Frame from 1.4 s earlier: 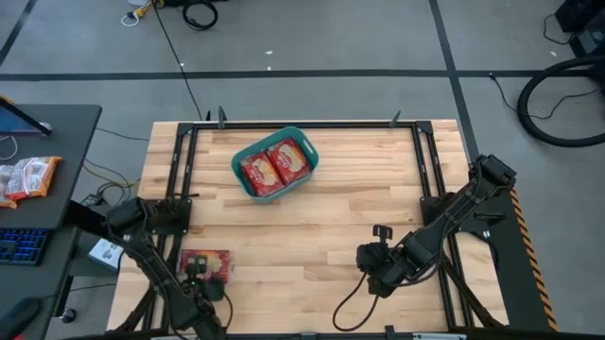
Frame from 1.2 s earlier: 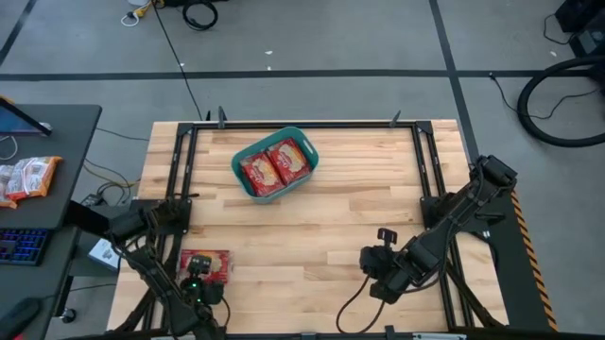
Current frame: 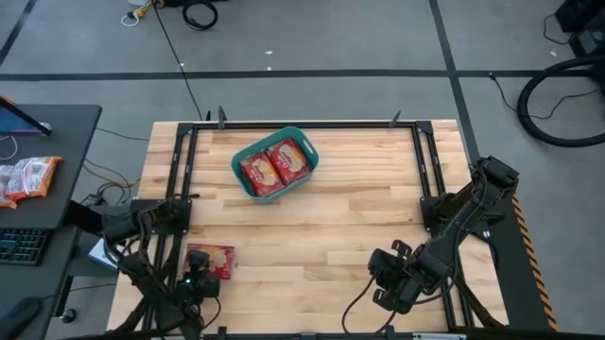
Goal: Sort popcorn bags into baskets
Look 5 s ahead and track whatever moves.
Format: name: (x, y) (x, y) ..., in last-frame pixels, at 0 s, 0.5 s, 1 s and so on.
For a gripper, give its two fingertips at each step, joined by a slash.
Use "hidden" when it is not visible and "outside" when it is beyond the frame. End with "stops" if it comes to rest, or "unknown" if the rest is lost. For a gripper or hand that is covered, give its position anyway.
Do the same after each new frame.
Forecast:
red popcorn bag: (209, 261) (213, 260) (217, 259) (217, 256) (218, 252) (229, 241) (252, 195) (275, 164) (290, 158) (281, 161) (268, 168)
teal basket: (275, 164) (275, 164) (275, 164) (275, 164) (275, 164) (275, 164) (275, 164) (281, 161) (290, 155) (286, 154) (277, 157)
red popcorn bag: (262, 175) (262, 175) (262, 175) (262, 175) (262, 175) (262, 175) (262, 175) (269, 172) (280, 168) (276, 168) (267, 171)
red popcorn bag: (288, 161) (288, 161) (288, 161) (288, 161) (288, 161) (288, 161) (288, 161) (293, 157) (302, 149) (296, 147) (286, 149)
robot's left gripper: (209, 255)/(207, 269) (214, 265)/(214, 266) (221, 280)/(221, 284) (220, 271)/(220, 289) (215, 254)/(214, 269) (224, 250)/(224, 251) (236, 187)/(236, 188) (268, 161)/(267, 162) (283, 154)/(282, 156) (267, 162)/(266, 164) (249, 176)/(248, 181)
robot's right gripper: (376, 280)/(378, 274) (376, 280)/(379, 274) (374, 278)/(377, 273) (373, 277)/(375, 272) (373, 279)/(375, 273) (374, 281)/(377, 275) (365, 262)/(367, 256) (343, 227)/(344, 221) (331, 218)/(332, 212) (329, 217)/(330, 212) (320, 217)/(322, 212)

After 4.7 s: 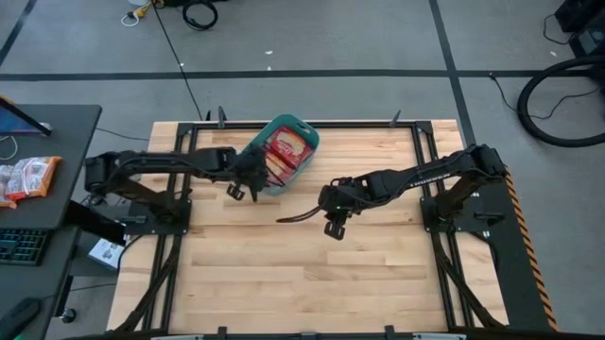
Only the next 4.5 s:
robot's left gripper: (260, 169)/(259, 171) (247, 168)/(245, 177) (238, 171)/(240, 179) (223, 166)/(223, 167) (220, 181)/(220, 183) (226, 185)/(225, 187) (236, 200)/(236, 202) stops
robot's right gripper: (325, 218)/(327, 212) (311, 213)/(313, 208) (295, 197)/(296, 192) (305, 157)/(305, 157) (349, 167)/(349, 165) (379, 184)/(379, 183) (372, 195)/(372, 194) stops

